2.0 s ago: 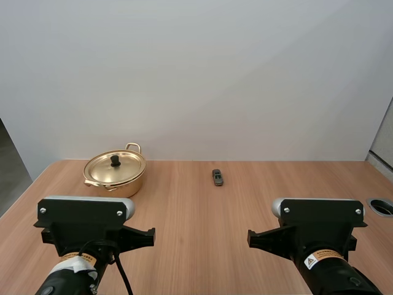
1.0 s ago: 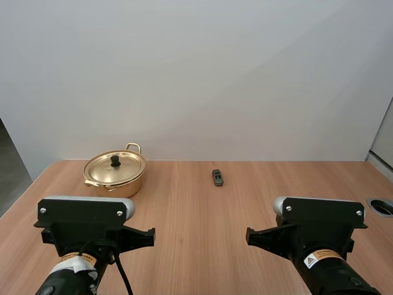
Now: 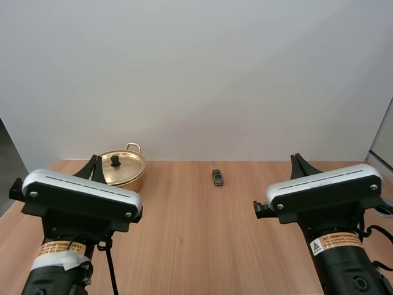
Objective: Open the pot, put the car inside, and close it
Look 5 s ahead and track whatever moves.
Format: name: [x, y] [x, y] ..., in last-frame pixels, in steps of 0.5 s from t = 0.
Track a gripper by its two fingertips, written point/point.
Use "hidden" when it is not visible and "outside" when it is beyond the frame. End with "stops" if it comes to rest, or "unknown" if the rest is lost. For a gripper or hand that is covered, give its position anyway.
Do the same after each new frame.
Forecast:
gold lid with black knob: [115, 167] [115, 167] [115, 167] [115, 167] [115, 167] [115, 167] [115, 167] [114, 167] [113, 168] [111, 169] [109, 157]
robot's left gripper: [98, 161]/[98, 161] [86, 107]/[86, 107] [77, 88]/[77, 88] [76, 94]/[76, 94] [79, 110]/[108, 122] [98, 126]/[127, 131] [99, 148]/[126, 153] [104, 156]/[129, 161] [106, 155]/[130, 161] [110, 160]/[127, 165] [112, 147]/[122, 148]
robot's right gripper: [299, 158]/[299, 158] [314, 101]/[314, 101] [283, 85]/[283, 85] [250, 89]/[250, 89] [220, 130]/[245, 131] [216, 130]/[240, 132] [223, 138]/[247, 136] [226, 140]/[251, 137] [226, 140]/[250, 137] stops

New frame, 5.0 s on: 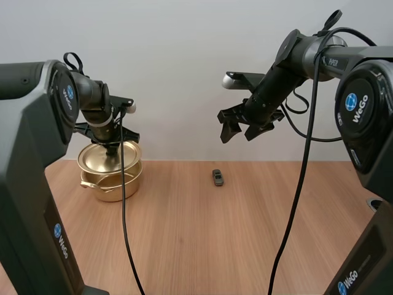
gold lid with black knob: [109, 157] [97, 105] [91, 79] [92, 80] [92, 84] [92, 88] [92, 92] [74, 79] [57, 64] [51, 64] [45, 64]
dark gray toy car: [217, 178] [217, 178] [217, 178] [217, 178] [217, 178] [217, 178] [217, 178] [210, 160] [176, 149] [142, 153] [124, 156]
robot's left gripper: [112, 147]/[122, 148] [99, 92]/[110, 94] [93, 59]/[106, 62] [93, 62]/[107, 64] [93, 66]/[107, 68] [94, 71]/[107, 73] [94, 74]/[107, 76] [76, 55]/[92, 58] [54, 30]/[73, 35] [46, 30]/[66, 35] [41, 30]/[61, 35]
robot's right gripper: [223, 139]/[248, 137] [214, 150]/[237, 148] [218, 176]/[237, 170] [207, 174]/[226, 164] [208, 178]/[226, 169] [208, 186]/[226, 177] [213, 188]/[222, 184] [202, 160]/[211, 157] [163, 150]/[173, 146] [126, 156]/[135, 148] [111, 154]/[120, 148]

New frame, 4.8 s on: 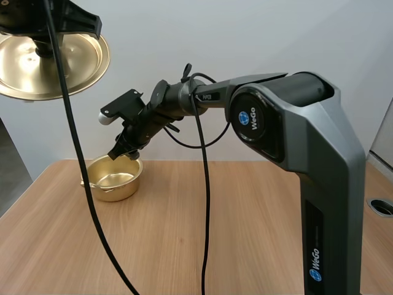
gold lid with black knob: [47, 65] [41, 63] [39, 61] [39, 61] [39, 61] [39, 61] [31, 62] [44, 92] [79, 131] [97, 140] [105, 148]
dark gray toy car: [130, 152] [115, 160] [109, 170] [110, 172] [112, 175] [114, 178] stops
robot's left gripper: [43, 30]/[63, 35] [34, 28]/[55, 34] [30, 24]/[51, 30] [31, 24]/[52, 30] [31, 24]/[52, 30] [31, 24]/[52, 30] [27, 24]/[49, 31] [39, 65]/[57, 70] [82, 110]/[95, 114] [100, 123]/[110, 125] [107, 140]/[117, 142]
robot's right gripper: [117, 153]/[126, 146] [106, 160]/[115, 154] [99, 172]/[107, 165] [102, 178]/[109, 170] [103, 174]/[111, 167] [101, 175]/[116, 159] [108, 143]/[111, 140] [140, 121]/[140, 121] [169, 71]/[169, 71] outside outside

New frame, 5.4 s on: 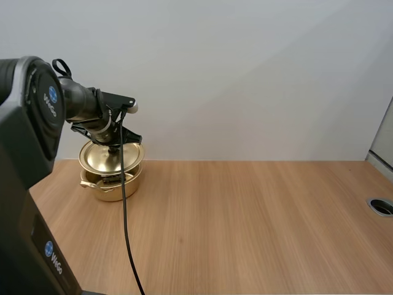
gold lid with black knob: [112, 155] [113, 163] [115, 168] stops
robot's left gripper: [115, 143]/[124, 145] [117, 151]/[126, 154] [119, 157]/[128, 159] [119, 158]/[128, 160] [108, 153]/[131, 161] [100, 122]/[124, 131] [102, 107]/[102, 107] [96, 84]/[96, 84] [110, 87]/[110, 87] [113, 98]/[113, 98] [107, 121]/[107, 121]
robot's right gripper: outside outside outside outside outside outside outside outside [282, 80]/[282, 80] [287, 115]/[287, 115] [288, 151]/[288, 151]

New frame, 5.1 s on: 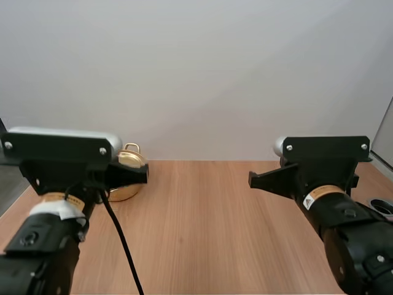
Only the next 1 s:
robot's left gripper: [108, 140]/[108, 140] [116, 210]/[116, 210] [116, 207]/[116, 207]
robot's right gripper: [286, 159]/[286, 159] [285, 212]/[285, 212] [287, 218]/[287, 218]

